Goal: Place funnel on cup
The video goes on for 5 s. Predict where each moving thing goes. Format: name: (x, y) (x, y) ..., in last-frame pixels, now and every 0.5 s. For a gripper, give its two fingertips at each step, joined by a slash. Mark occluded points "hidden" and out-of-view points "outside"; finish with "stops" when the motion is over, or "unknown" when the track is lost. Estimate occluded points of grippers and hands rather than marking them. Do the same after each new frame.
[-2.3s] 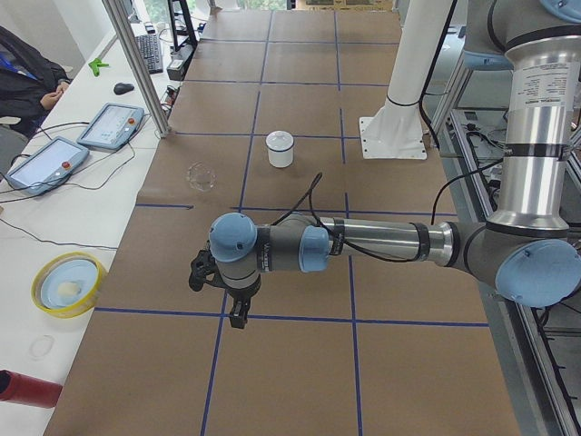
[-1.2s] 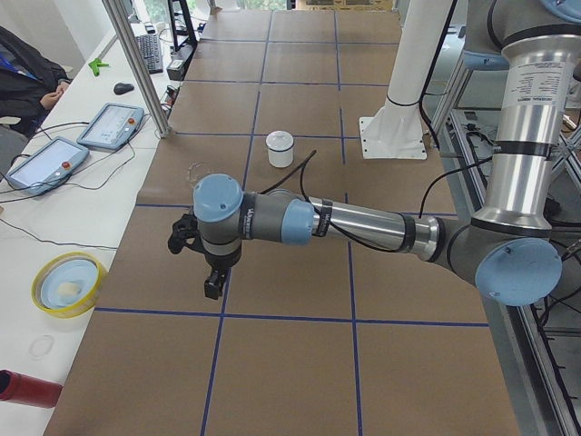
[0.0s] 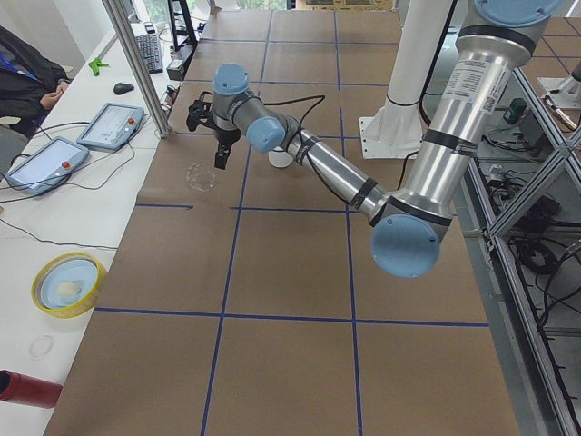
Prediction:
white round lid: hidden (280, 140) (280, 140) (280, 140) (280, 139) (280, 138) (280, 138) (282, 145) (284, 158) (285, 174) (284, 192)
robot's left gripper: (222, 168)/(230, 145) (263, 136)/(262, 118) (277, 138)/(274, 123) (279, 140)/(276, 125) (278, 142)/(276, 127) (278, 141)/(276, 132) (279, 138)/(278, 132) (279, 131)/(279, 126) (282, 149)/(283, 143) (279, 178)/(280, 172) (281, 191)/(283, 185)

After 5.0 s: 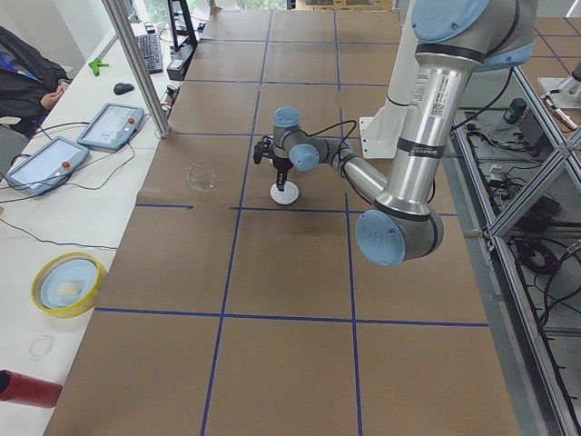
clear glass funnel: (201, 176) (201, 176) (201, 176) (201, 176) (201, 176) (201, 176) (200, 175) (198, 167) (196, 159) (207, 121) (248, 116)
robot's left gripper: (281, 191)/(282, 184) (282, 190)/(285, 178) (263, 173)/(264, 154) (237, 160)/(228, 138) (218, 171)/(203, 151) (208, 176)/(192, 159) (204, 178)/(188, 163) (195, 171)/(192, 168) (190, 154)/(189, 153) (197, 109)/(196, 108) (236, 98)/(236, 97)

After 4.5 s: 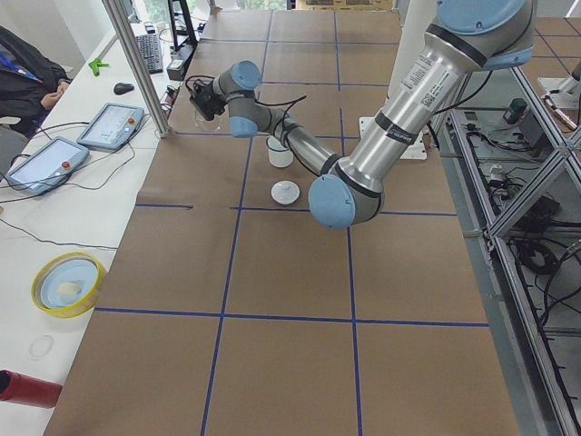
clear glass funnel: (208, 118) (250, 116) (272, 121) (278, 133) (278, 137) stops
robot's left gripper: (199, 107)/(198, 106) (240, 99)/(239, 98) (273, 115)/(273, 114) (274, 123)/(274, 123) (271, 128)/(270, 128) (271, 130)/(270, 130) (275, 129)/(271, 121) (259, 130)/(260, 114) (209, 177)/(222, 159) (206, 285)/(222, 255) (243, 333)/(253, 298)

